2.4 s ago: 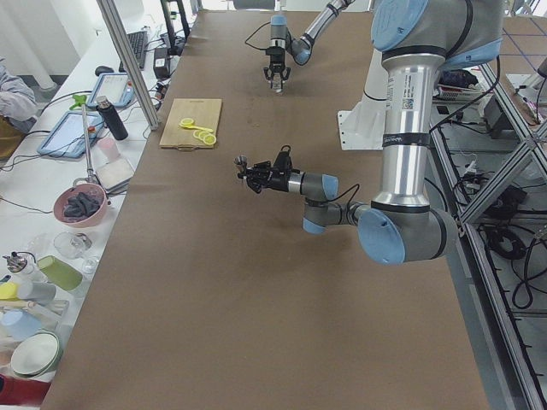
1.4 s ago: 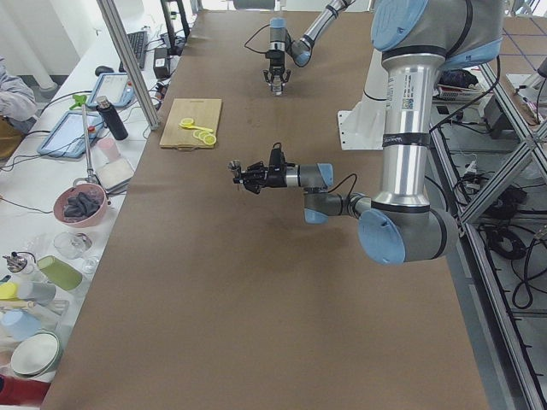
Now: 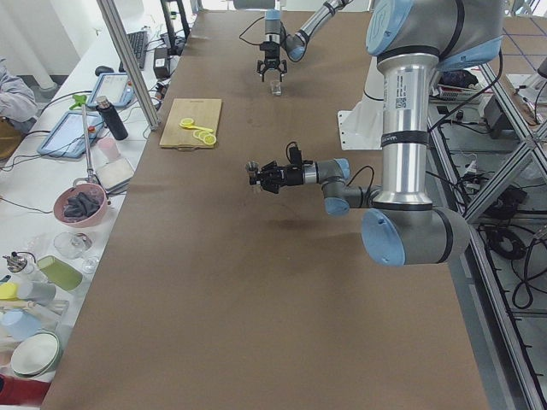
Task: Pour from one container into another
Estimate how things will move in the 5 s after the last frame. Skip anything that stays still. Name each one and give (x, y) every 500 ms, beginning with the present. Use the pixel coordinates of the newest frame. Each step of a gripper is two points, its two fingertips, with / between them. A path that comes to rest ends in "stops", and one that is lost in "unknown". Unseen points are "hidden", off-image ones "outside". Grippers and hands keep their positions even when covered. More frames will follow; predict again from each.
steel jigger: (254, 177) (256, 173) (257, 172) (259, 173) (262, 180) (267, 191) (270, 196) (272, 199) (273, 201) stops
robot's left gripper: (249, 182)/(249, 178) (251, 177)/(251, 173) (251, 178)/(251, 174) (253, 178)/(253, 174) (255, 181)/(255, 177) (263, 195)/(262, 191) (265, 203)/(265, 199) (267, 204)/(267, 200) (269, 206)/(269, 201) (270, 206)/(270, 202) (273, 208)/(272, 199)
robot's right gripper: (281, 84)/(264, 84) (284, 84)/(267, 85) (278, 76)/(263, 78) (252, 54)/(240, 52) (237, 35)/(231, 30) (237, 23)/(236, 14) (249, 14)/(252, 7) (260, 15)/(264, 8) stops

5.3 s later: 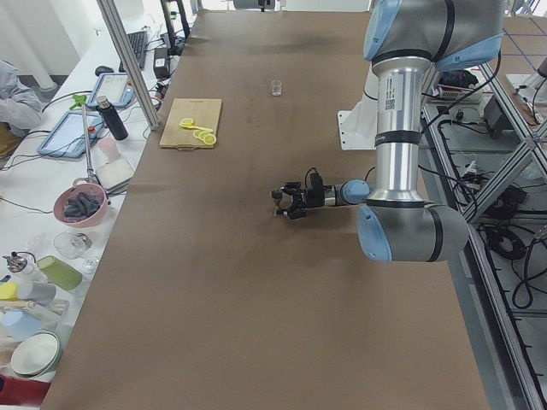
robot's left gripper: (275, 211)/(273, 194) (275, 204)/(274, 186) (275, 189)/(274, 169) (276, 158)/(275, 141) (276, 145)/(276, 131) (270, 136)/(276, 124) (246, 133)/(258, 123) (222, 156)/(237, 143) (202, 206)/(214, 188) (207, 261)/(209, 237) (239, 291)/(233, 263)

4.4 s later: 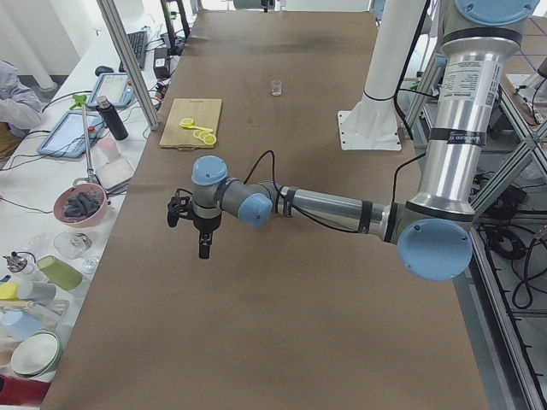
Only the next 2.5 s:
robot's left gripper: (205, 257)/(208, 233) (235, 289)/(229, 262) (255, 296)/(249, 266) (264, 303)/(263, 272) (277, 302)/(275, 272) (280, 303)/(279, 273)

